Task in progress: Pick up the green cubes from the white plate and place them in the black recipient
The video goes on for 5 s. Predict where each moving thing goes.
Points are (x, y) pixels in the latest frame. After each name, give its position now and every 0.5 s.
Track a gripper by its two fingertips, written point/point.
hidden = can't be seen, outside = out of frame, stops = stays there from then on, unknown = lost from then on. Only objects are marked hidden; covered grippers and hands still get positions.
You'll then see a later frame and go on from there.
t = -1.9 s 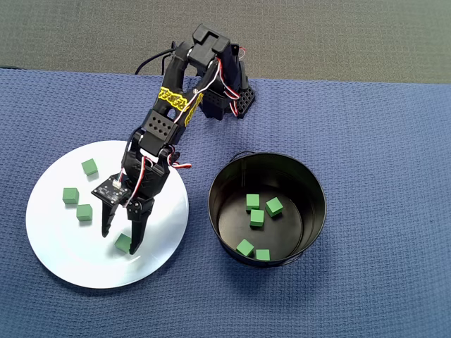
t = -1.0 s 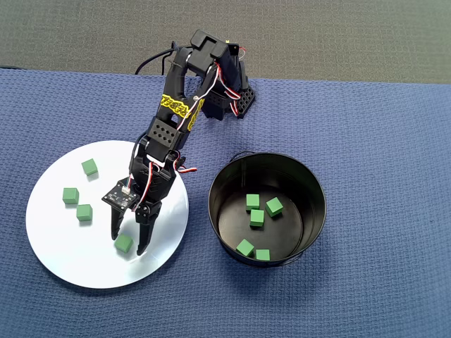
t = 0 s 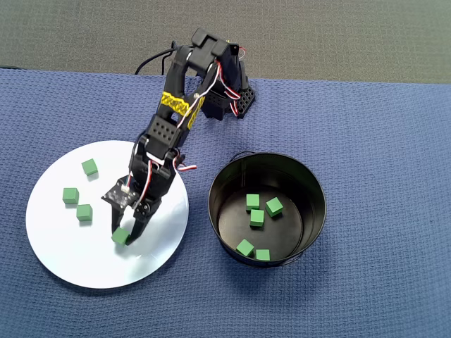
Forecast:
green cube: (121, 236) (135, 189) (216, 187) (278, 200) (271, 245) stops
green cube: (274, 206) (274, 206) (274, 206) (272, 204) (267, 196) stops
gripper: (116, 240)/(118, 242) (130, 195)/(132, 196) (234, 170)/(235, 171) (280, 181)/(290, 186) (196, 193)/(208, 205) (97, 191)/(121, 212) (98, 201)/(105, 219) (84, 197)/(82, 211) (81, 198)/(78, 211) (76, 204)/(73, 216) (76, 209)/(74, 221)

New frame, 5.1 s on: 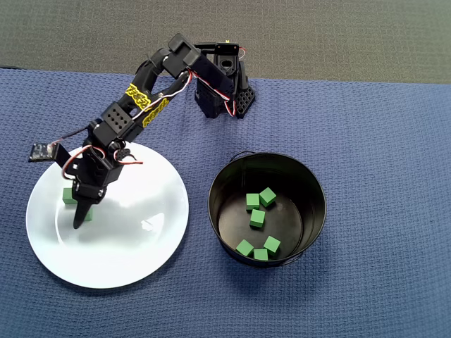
green cube: (271, 245) (271, 245) (271, 245) (271, 245) (271, 245) (271, 245) (273, 246) (278, 252) stops
green cube: (85, 213) (85, 213) (84, 211) (87, 207) (95, 186) (170, 179) (263, 195) (290, 231) (294, 233) stops
gripper: (78, 211)/(75, 222) (82, 212)/(80, 221) (82, 212)/(81, 215) (82, 211)/(81, 213) (79, 183)/(78, 185) (166, 181)/(165, 182) (262, 193)/(263, 195) (227, 190)/(236, 201) (94, 184)/(101, 201) (82, 181)/(83, 198) (74, 184)/(73, 200)

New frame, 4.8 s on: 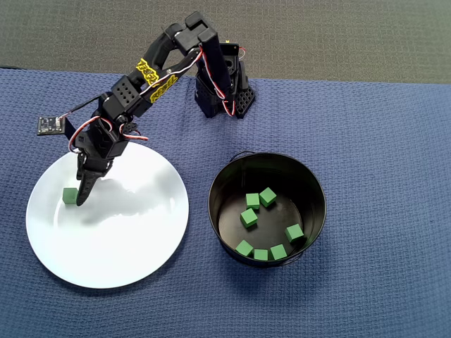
green cube: (70, 196) (71, 193) (71, 191) (72, 189) (67, 180) (91, 179) (166, 186) (252, 191) (277, 234) stops
gripper: (76, 184)/(76, 201) (71, 187)/(70, 201) (69, 190)/(68, 200) (69, 190)/(69, 193) (69, 189)/(69, 191) (73, 173)/(72, 174) (179, 194)/(179, 195) (251, 195)/(252, 196) (236, 188)/(244, 201) (133, 193)/(130, 208) (127, 176)/(122, 189)

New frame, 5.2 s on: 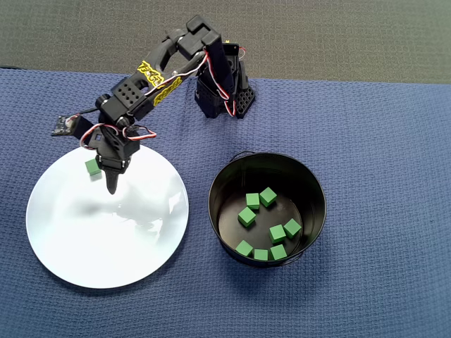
gripper: (121, 172)/(116, 187) (112, 161)/(107, 175) (108, 160)/(102, 173) (102, 159)/(95, 172) (98, 160)/(92, 172) (99, 164)/(99, 179) (101, 164)/(105, 178) (103, 159)/(107, 172) (94, 161)/(97, 174) (93, 166)/(96, 178) (92, 167)/(92, 169)

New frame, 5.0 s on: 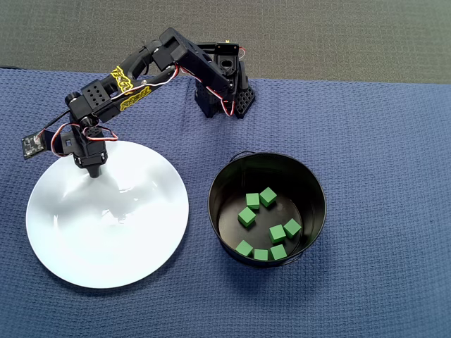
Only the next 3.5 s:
green cube: hidden hidden (116, 146) (195, 162) (243, 192) (259, 239) stops
gripper: (92, 167)/(92, 169) (88, 160)/(88, 162) (113, 144)/(112, 146) (197, 164)/(196, 166) (244, 187)/(245, 188) (247, 186)/(251, 200) (223, 146)/(224, 153) (216, 145)/(216, 146)

